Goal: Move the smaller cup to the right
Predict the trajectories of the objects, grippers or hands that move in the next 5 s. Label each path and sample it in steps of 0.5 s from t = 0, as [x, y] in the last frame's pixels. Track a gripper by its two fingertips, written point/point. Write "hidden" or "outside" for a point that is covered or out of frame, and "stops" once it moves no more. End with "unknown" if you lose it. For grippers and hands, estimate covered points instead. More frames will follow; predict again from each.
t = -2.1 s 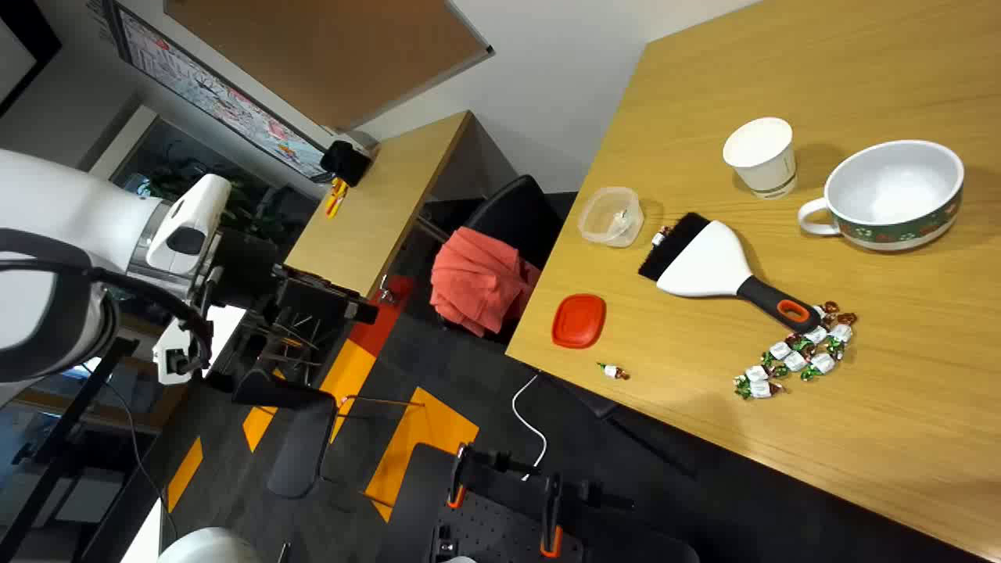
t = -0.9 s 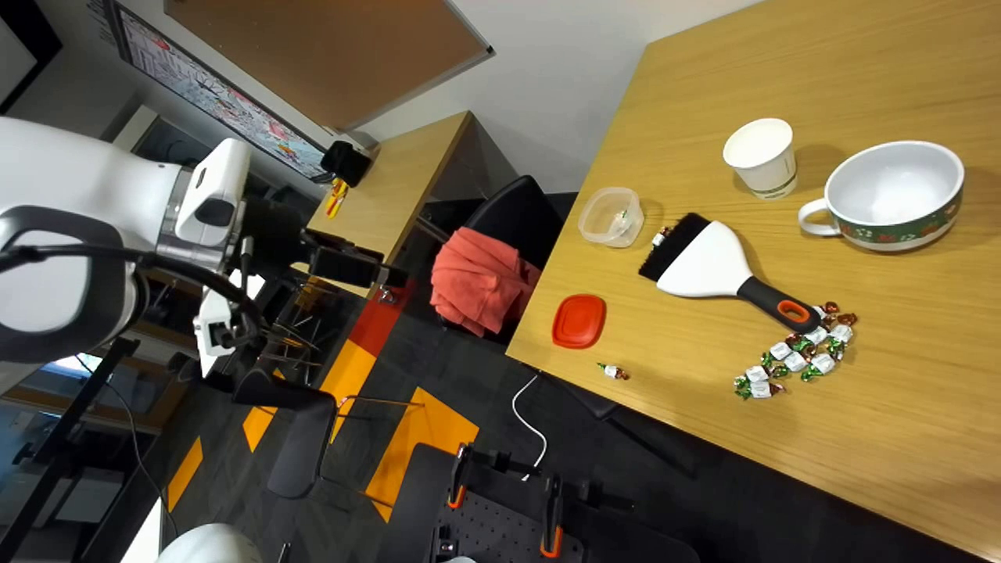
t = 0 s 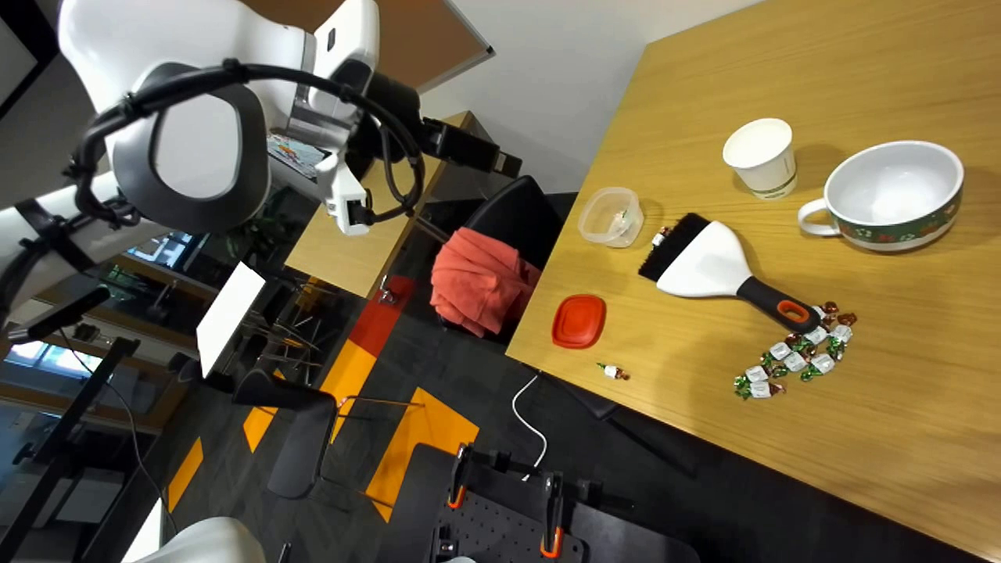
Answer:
gripper: [516, 165]/[479, 155] [515, 164]/[478, 154] [539, 162]/[499, 148] [619, 146]/[566, 131] [646, 138]/[588, 123] [686, 138]/[635, 111] [751, 151]/[709, 118] [774, 159]/[738, 124] [775, 174]/[740, 140] [767, 191]/[740, 164] [755, 179]/[747, 171]

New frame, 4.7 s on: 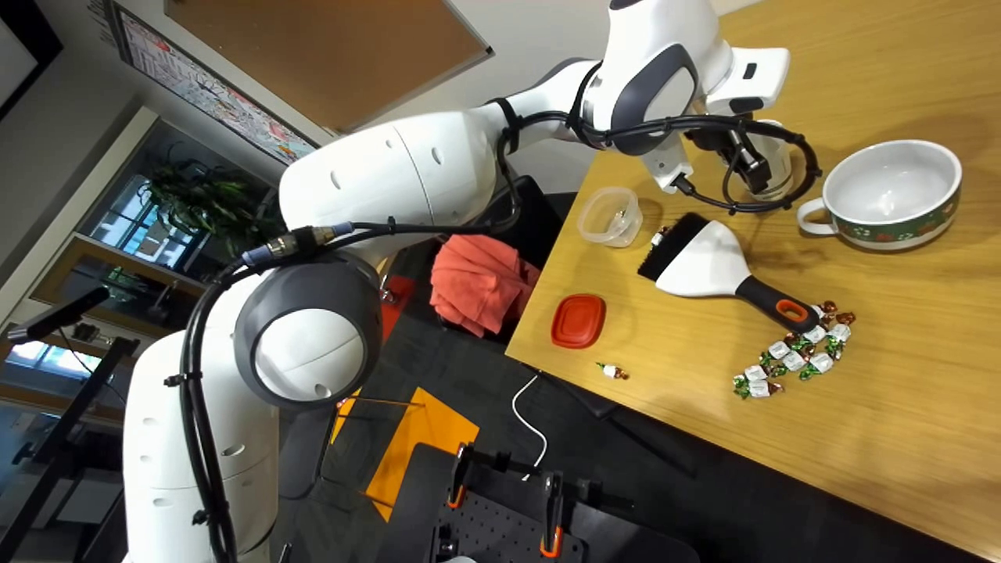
small white paper cup: [759, 158] [744, 159] [734, 140] [728, 126] [780, 205] [836, 273] [898, 289] hidden hidden [962, 271] [958, 267]
gripper: [761, 188]/[742, 170] [752, 173]/[751, 172] [742, 141]/[741, 140] [731, 135]/[730, 134] [748, 214]/[747, 212] [830, 305]/[829, 301] [904, 321]/[903, 318] [971, 311]/[972, 308] [987, 309]/[988, 306] [963, 293]/[964, 291] [946, 296]/[952, 282]

